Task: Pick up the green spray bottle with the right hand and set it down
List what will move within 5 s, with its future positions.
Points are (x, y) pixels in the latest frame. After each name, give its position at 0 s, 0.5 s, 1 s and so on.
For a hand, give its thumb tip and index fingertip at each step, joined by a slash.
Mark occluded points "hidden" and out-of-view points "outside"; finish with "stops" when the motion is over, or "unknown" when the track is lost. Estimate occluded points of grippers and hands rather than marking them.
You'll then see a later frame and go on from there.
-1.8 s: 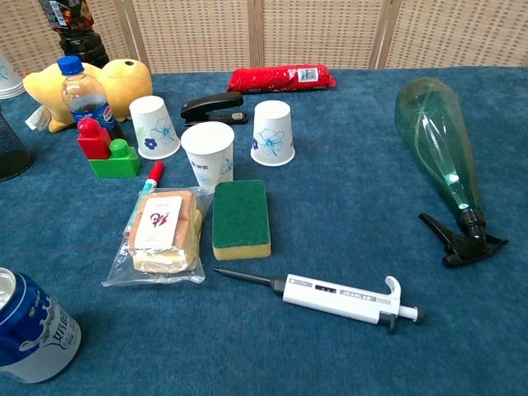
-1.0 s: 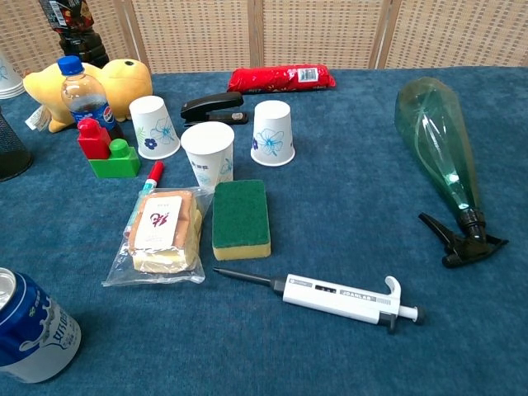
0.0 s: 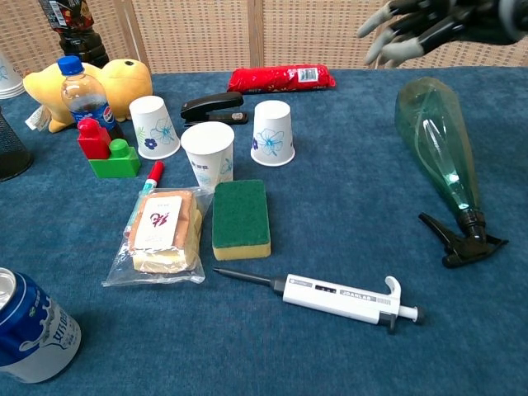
green spray bottle: (446, 163) (446, 163) (460, 167) (461, 167) (461, 167) (461, 167) (461, 167) (461, 167) (461, 167) (469, 170) (482, 169)
five-fingered robot hand: (383, 52)/(366, 63) (369, 100)/(362, 106) (398, 118)/(394, 117) (386, 42)/(378, 39) (468, 113)/(426, 74) (514, 168)/(449, 110) (509, 193)/(438, 142) (500, 210)/(427, 165) (487, 222)/(414, 182) (477, 226)/(424, 194) (458, 208)/(440, 183)

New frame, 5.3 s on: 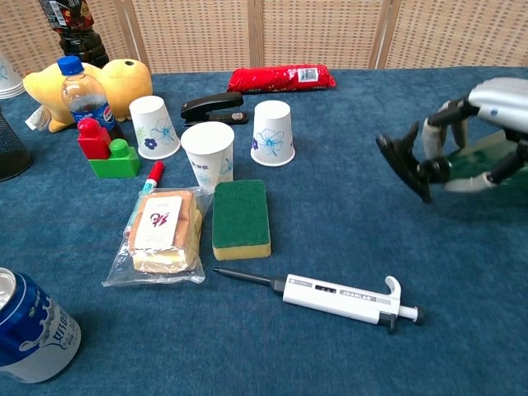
green spray bottle: (483, 160) (488, 100) (480, 77) (471, 69) (492, 75) (500, 83) stops
five-fingered robot hand: (446, 186)/(432, 158) (450, 73)/(436, 40) outside outside (518, 2)/(512, 0) (518, 3)/(514, 0) (517, 5)/(519, 0) (516, 9)/(520, 0) (518, 4)/(521, 0) outside (499, 6)/(512, 0)

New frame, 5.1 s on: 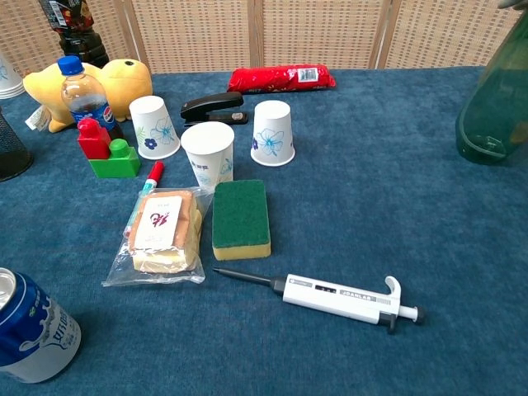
five-fingered robot hand: (499, 6)/(512, 0) (487, 7)/(499, 0) (487, 3)/(500, 0) (491, 2)/(504, 0) (501, 6)/(513, 0) (513, 10)/(524, 0) (518, 12)/(526, 0) outside outside outside outside

